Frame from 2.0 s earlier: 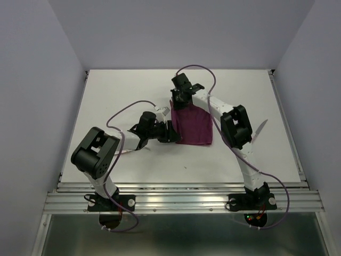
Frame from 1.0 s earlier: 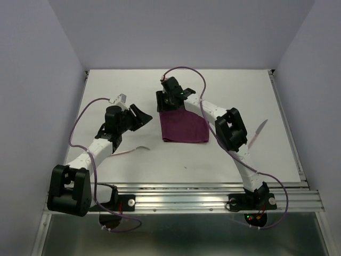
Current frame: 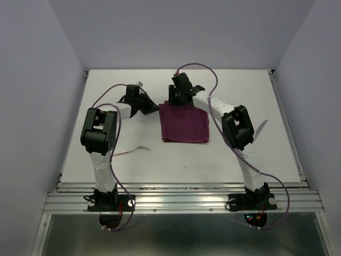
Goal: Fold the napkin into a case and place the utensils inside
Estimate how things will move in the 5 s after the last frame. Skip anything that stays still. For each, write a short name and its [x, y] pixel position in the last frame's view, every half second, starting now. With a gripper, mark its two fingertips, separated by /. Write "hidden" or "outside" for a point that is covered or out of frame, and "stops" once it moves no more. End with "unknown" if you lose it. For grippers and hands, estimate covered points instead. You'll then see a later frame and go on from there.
purple cloth napkin: [184, 123] [184, 123] [188, 125] [198, 132] [200, 134] [200, 134] [200, 134] [199, 134] [198, 134] [196, 135] [195, 135]
robot's left gripper: [159, 108]/[159, 108] [161, 107]/[161, 107] [165, 114]/[165, 114] [166, 127]/[166, 127] [168, 128]/[168, 128] [169, 132]/[169, 132] [169, 132]/[169, 132] [170, 131]/[170, 131] [169, 130]/[169, 130] [166, 130]/[166, 130] [158, 124]/[158, 124]
robot's right gripper: [169, 103]/[174, 103] [166, 105]/[172, 105] [179, 117]/[185, 117] [186, 122]/[193, 122] [174, 130]/[182, 129] [173, 133]/[178, 131] [176, 132]/[176, 132] [174, 128]/[174, 128] [171, 130]/[171, 130] [170, 137]/[170, 137] [169, 133]/[173, 132]

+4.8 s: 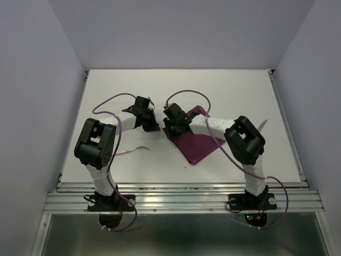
robot's left gripper: [160, 129]/[160, 129] [164, 124]/[164, 124] [169, 133]/[169, 133] [171, 126]/[171, 126] [169, 122]/[169, 122] [169, 121]/[169, 121] [183, 123]/[183, 123] [194, 115]/[194, 115] [196, 119]/[196, 119] stops
robot's right gripper: [168, 136]/[170, 136] [180, 132]/[183, 131] [192, 153]/[192, 153] [183, 151]/[183, 151] [192, 156]/[193, 156] [180, 146]/[182, 146] [208, 126]/[219, 129] [209, 115]/[218, 118] [212, 114]/[215, 115] [212, 113]/[212, 113] [207, 114]/[207, 114]

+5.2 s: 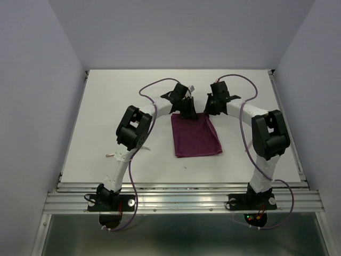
robot's left gripper: [197, 119]/[197, 119] [198, 119]/[198, 119] [196, 120]/[196, 120] [191, 125]/[191, 125] [195, 128]/[203, 125] [202, 128]/[203, 128] [196, 134]/[198, 133] [183, 118]/[183, 118] [184, 124]/[184, 124] stops
robot's right gripper: [205, 112]/[205, 112] [199, 115]/[199, 115] [200, 115]/[200, 115] [199, 112]/[199, 112] [199, 110]/[199, 110] [199, 110]/[199, 110] [200, 112]/[200, 112] [201, 114]/[201, 114] [201, 115]/[201, 115] [201, 115]/[201, 115] [196, 115]/[196, 115]

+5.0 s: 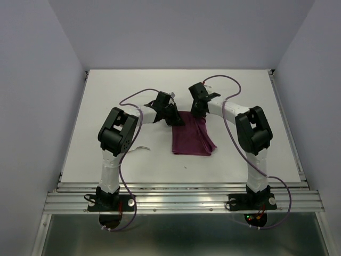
robot's right gripper: [196, 115]/[196, 115] [195, 116]/[197, 116] [195, 114]/[199, 115] [195, 117]/[198, 118] [197, 118]/[197, 118] [196, 114]/[196, 114] [195, 110]/[195, 110] [193, 111]/[193, 111] [191, 110]/[191, 110] stops

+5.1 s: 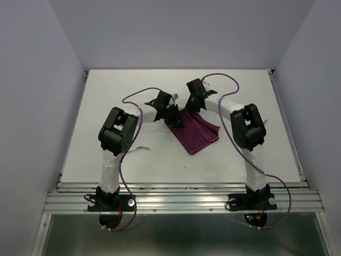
purple cloth napkin: [194, 132] [194, 131] [193, 129] [193, 129] [193, 128] [196, 133] [196, 137] stops
robot's left gripper: [184, 127]/[184, 127] [185, 127]/[185, 127] [185, 127]/[185, 127] [185, 127]/[185, 127] [185, 126]/[185, 126] [180, 124]/[180, 124] [180, 124]/[180, 124] [187, 124]/[187, 124] [185, 121]/[190, 120] stops
robot's right gripper: [189, 109]/[189, 109] [188, 107]/[188, 107] [186, 106]/[186, 106] [185, 106]/[185, 106] [185, 111]/[185, 111] [188, 114]/[188, 114] [192, 120]/[192, 120] [191, 118]/[191, 118] [190, 117]/[190, 117] stops

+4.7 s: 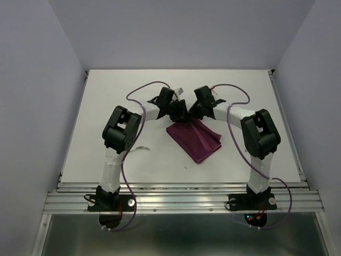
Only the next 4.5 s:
robot's left gripper: [186, 121]/[191, 120] [185, 122]/[192, 121] [188, 124]/[193, 123] [191, 125]/[191, 125] [192, 125]/[192, 125] [192, 125]/[192, 125] [190, 125]/[191, 125] [183, 118]/[184, 118] [182, 114]/[188, 112] [185, 112]/[188, 111]
robot's right gripper: [188, 114]/[188, 114] [188, 116]/[188, 116] [188, 116]/[188, 116] [186, 116]/[187, 117] [188, 116]/[190, 118] [189, 118]/[192, 119] [190, 121]/[191, 121] stops

